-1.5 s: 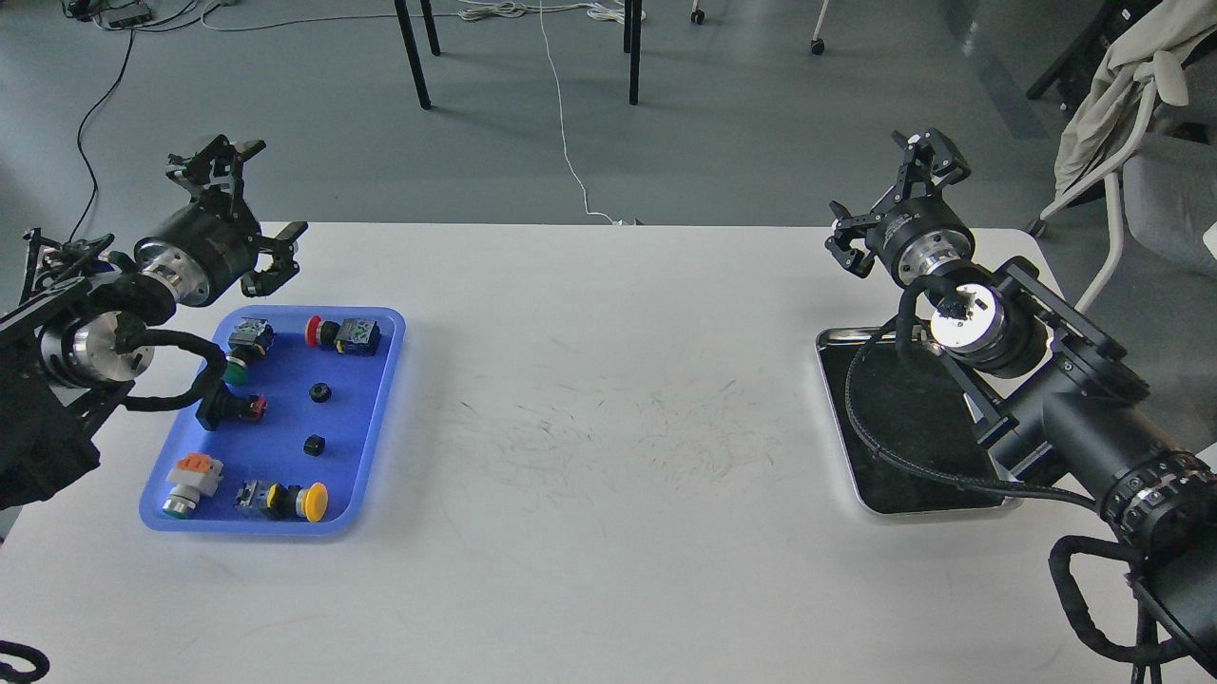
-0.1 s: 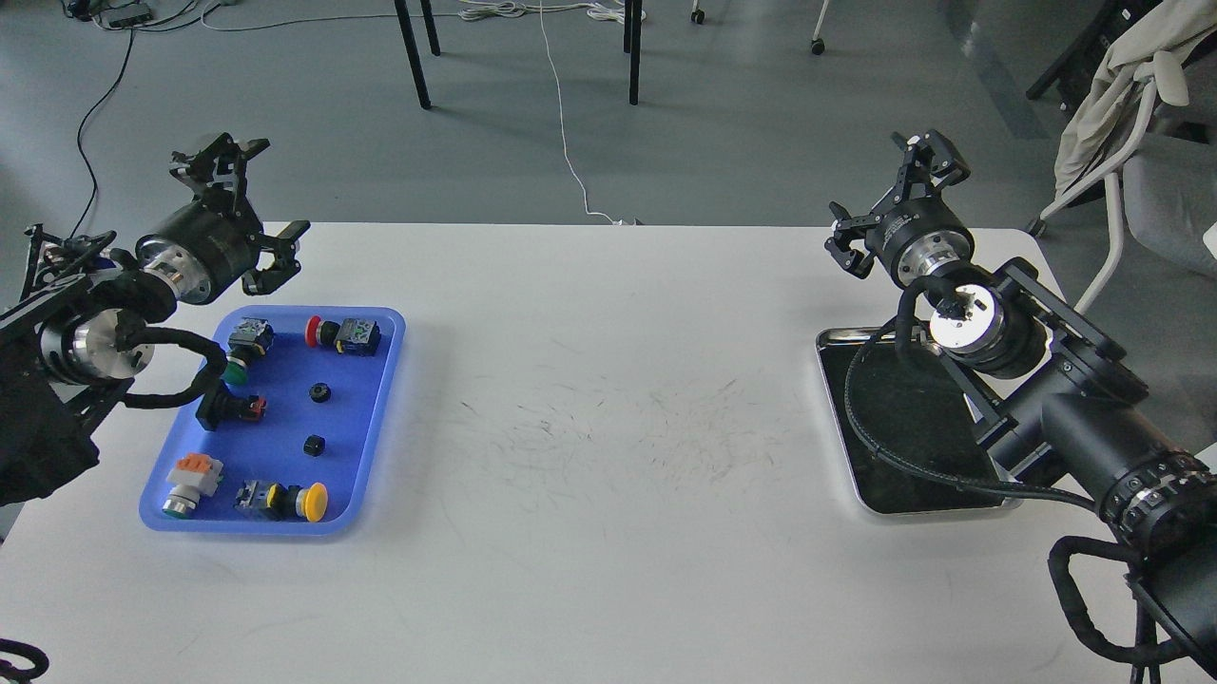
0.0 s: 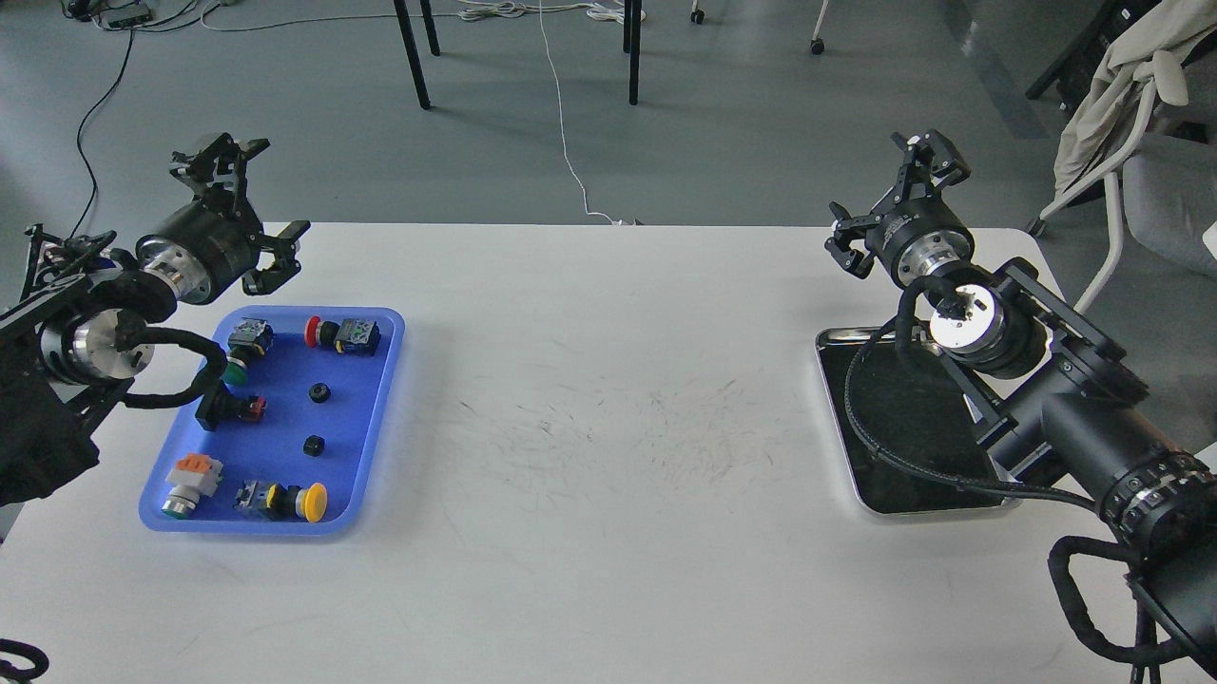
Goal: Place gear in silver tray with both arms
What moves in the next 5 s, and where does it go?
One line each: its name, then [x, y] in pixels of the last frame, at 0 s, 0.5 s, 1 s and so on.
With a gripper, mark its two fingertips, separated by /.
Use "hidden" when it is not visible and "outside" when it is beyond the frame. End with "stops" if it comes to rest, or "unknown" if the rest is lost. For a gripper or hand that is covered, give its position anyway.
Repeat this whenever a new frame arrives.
robot's left gripper: [257, 148]/[298, 221] [258, 149]/[299, 223] [255, 149]/[296, 223] [254, 149]/[295, 223] [254, 151]/[295, 224] [254, 151]/[295, 224] [248, 150]/[290, 223] [246, 149]/[288, 223] [247, 155]/[286, 229] [217, 175]/[242, 254] [148, 183]/[168, 266]

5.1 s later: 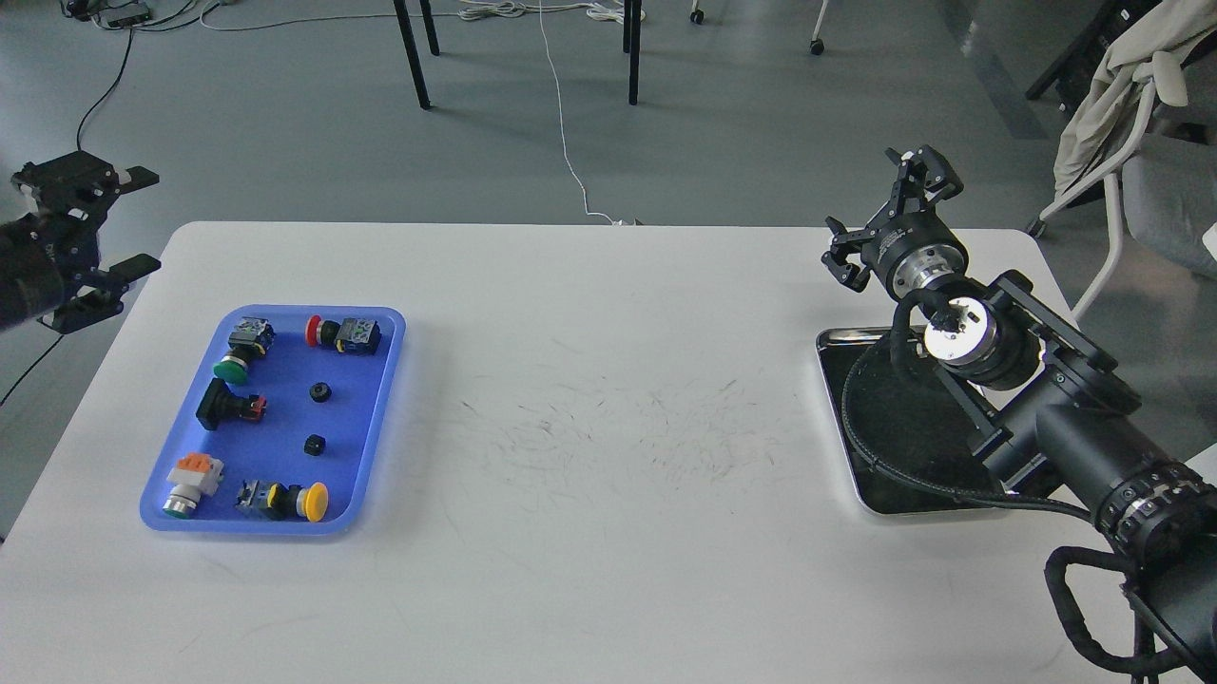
robot's left gripper: [141, 174]/[146, 255] [205, 225]/[162, 265] [233, 258]/[171, 277] [318, 368]/[256, 340] [353, 414]/[300, 383] [355, 444]/[304, 416] [351, 458]/[305, 424] [344, 455]/[299, 422] [332, 454]/[299, 431] [326, 451]/[301, 432] [322, 447]/[302, 432]

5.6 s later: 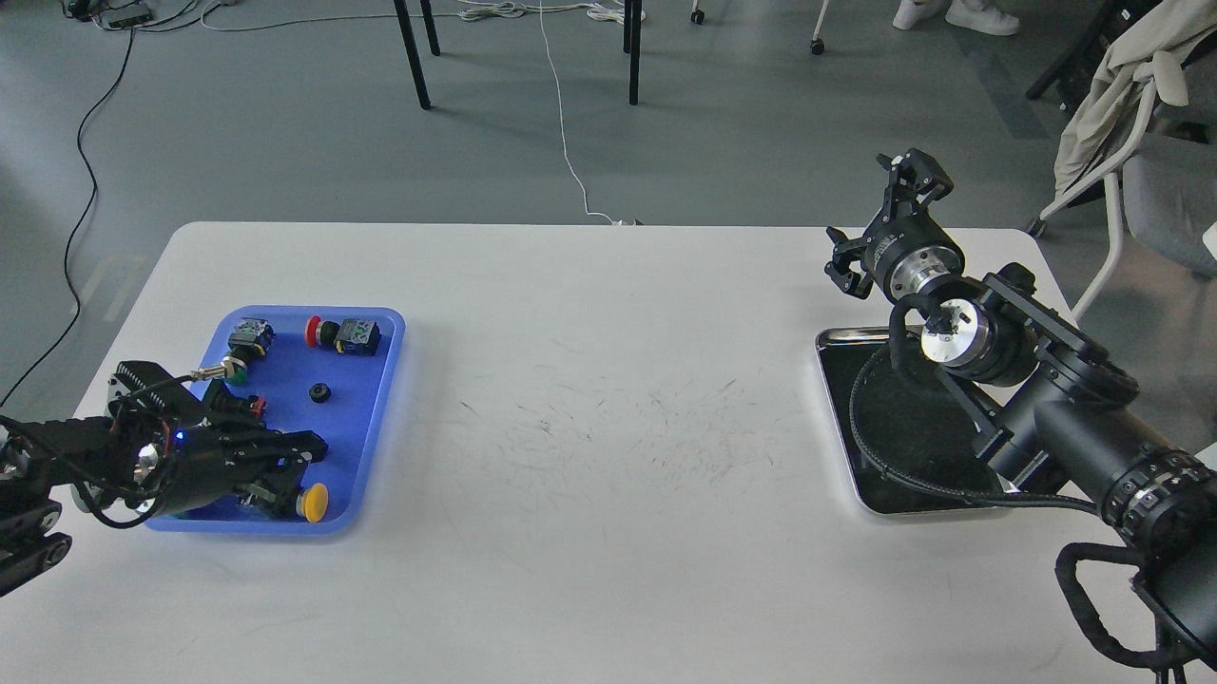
small black gear: [314, 447] [314, 431] [402, 363] [540, 381] [685, 438] [762, 479] [736, 488] [720, 493] [721, 497] stops
robot's left gripper: [321, 451]/[314, 445] [311, 443]/[307, 439] [383, 340]/[378, 337] [572, 379]/[568, 376] [718, 435]/[714, 432] [792, 496]/[786, 492] [735, 482]/[729, 479] [723, 507]/[715, 503] [727, 494]/[712, 487] [735, 484]/[716, 476] [742, 452]/[717, 444]
robot's right gripper: [881, 158]/[834, 224] [880, 160]/[833, 226] [877, 164]/[832, 229] [896, 149]/[850, 216] [910, 133]/[862, 202] [936, 124]/[887, 194] [932, 118]/[883, 188] stops

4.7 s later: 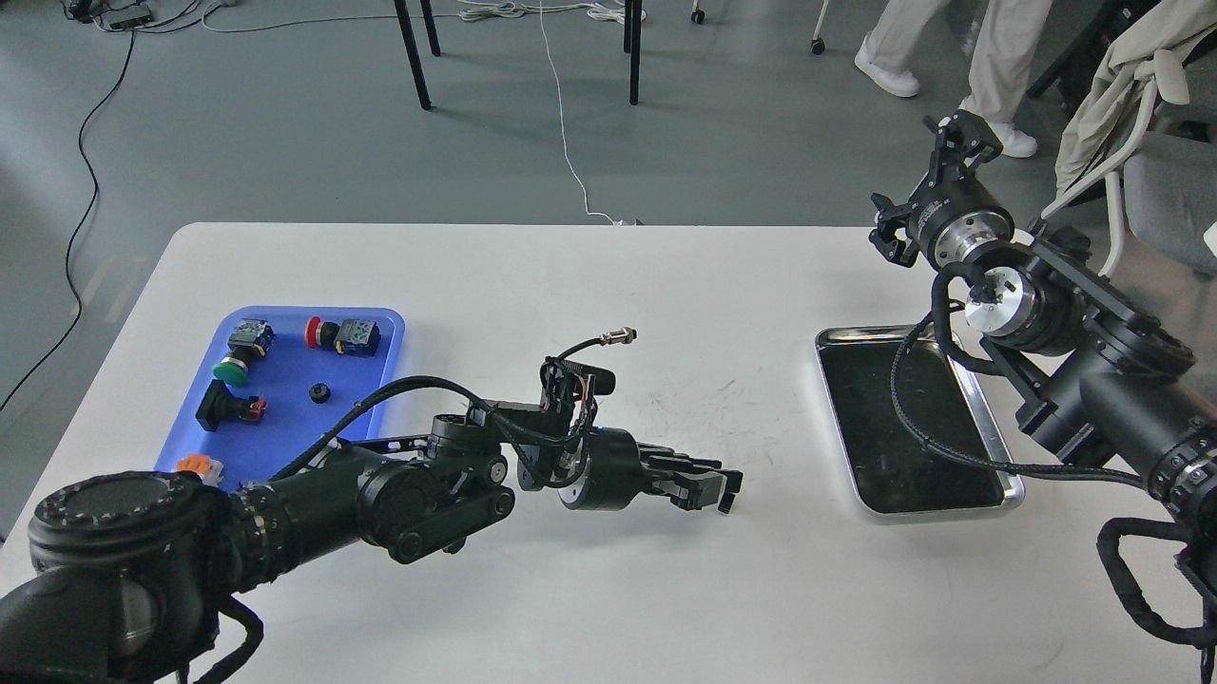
robot's left gripper: [739, 477]/[718, 468] [767, 382]/[737, 378] [697, 255]/[656, 271] [525, 163]/[496, 202] [393, 112]/[393, 177] [310, 122]/[322, 192] [288, 141]/[303, 210] [285, 156]/[299, 224] [276, 158]/[289, 226] [269, 172]/[281, 239] [265, 171]/[279, 239]
robot's right gripper: [928, 120]/[879, 190] [914, 129]/[870, 200] [868, 118]/[848, 194] [797, 117]/[812, 187] [692, 164]/[745, 199] [643, 261]/[703, 252] [662, 376]/[701, 324] [735, 428]/[750, 367] [715, 477]/[726, 413] [750, 518]/[757, 464] [734, 538]/[739, 485]

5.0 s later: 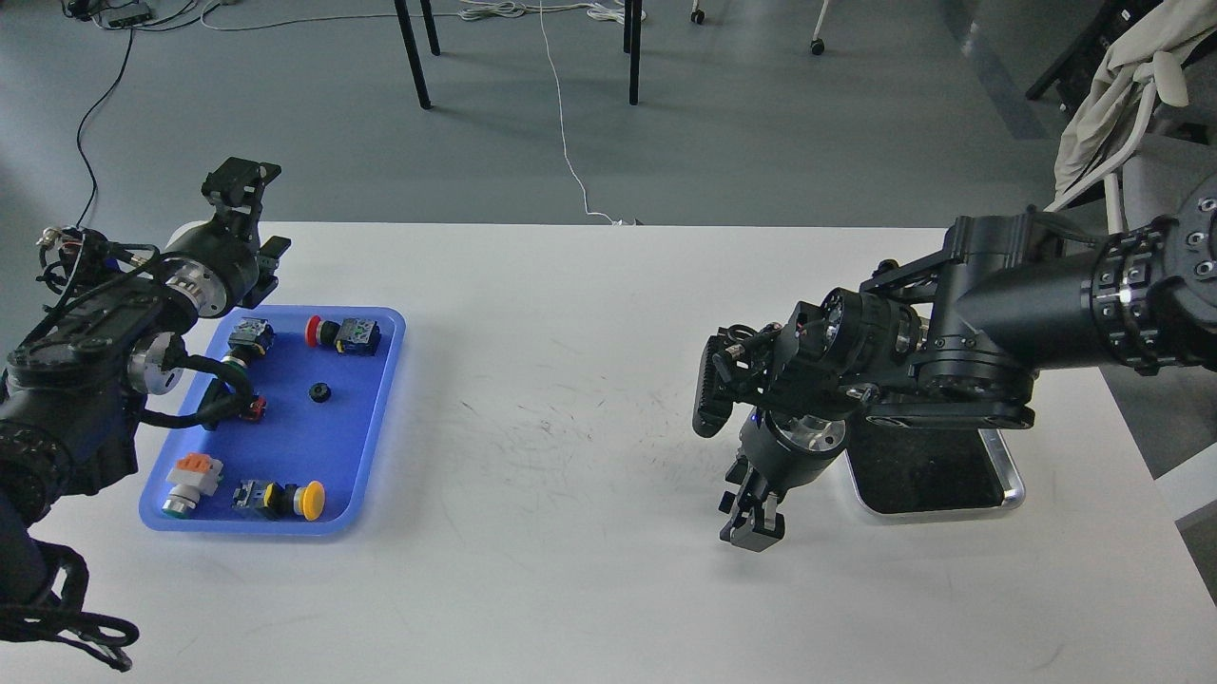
small black gear: [726, 502] [726, 502] [726, 502] [726, 502] [726, 502] [726, 502] [726, 502] [730, 498] [777, 396] [876, 332] [920, 339]
robot's left gripper: [265, 171]/[279, 238] [262, 168]/[279, 235] [260, 169]/[277, 236] [262, 169]/[278, 236] [262, 173]/[279, 240] [260, 179]/[277, 246] [262, 180]/[278, 247] [260, 186]/[276, 252] [263, 188]/[278, 254] [270, 195]/[285, 261] [272, 196]/[287, 261]
robot's right gripper: [734, 539]/[739, 485] [731, 534]/[737, 485] [726, 525]/[731, 487] [720, 521]/[724, 487] [734, 515]/[738, 481] [723, 527]/[726, 499] [726, 522]/[727, 503] [733, 505]/[733, 503] [779, 400]/[779, 399] [881, 329]/[881, 329] [950, 343]/[951, 342]

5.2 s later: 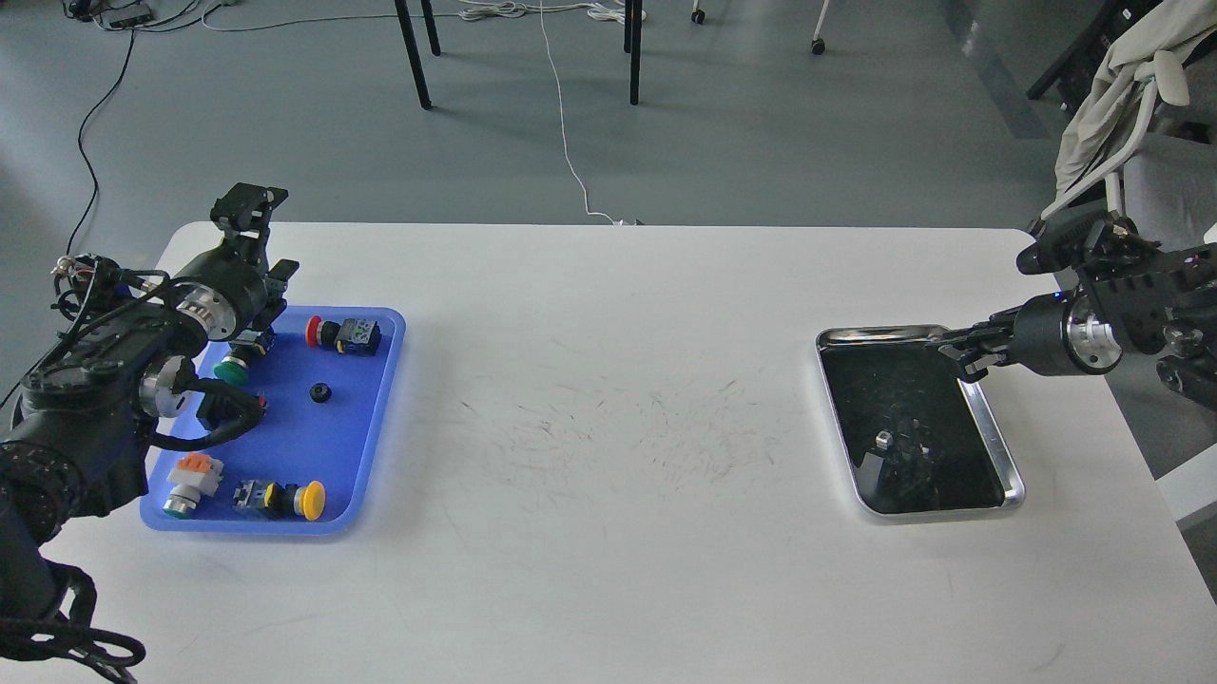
small black gear: [936, 342] [935, 355] [894, 365] [875, 357] [864, 348] [858, 343] stops
robot's left gripper: [272, 196]/[287, 261] [275, 195]/[290, 261] [276, 194]/[291, 259] [272, 191]/[288, 257] [273, 190]/[289, 255] [272, 190]/[288, 256] [270, 192]/[286, 258] [281, 206]/[296, 271] [277, 178]/[292, 245] [404, 217]/[386, 267] [391, 290]/[360, 320]
robot's right gripper: [940, 349]/[940, 348] [944, 365]/[944, 364] [902, 362]/[902, 361] [882, 365]/[883, 364] [867, 365]/[876, 356] [850, 365]/[878, 337] [847, 290]/[890, 279] [877, 183]/[911, 212] [919, 121]/[931, 175] [929, 105]/[929, 168] [937, 113]/[919, 181]

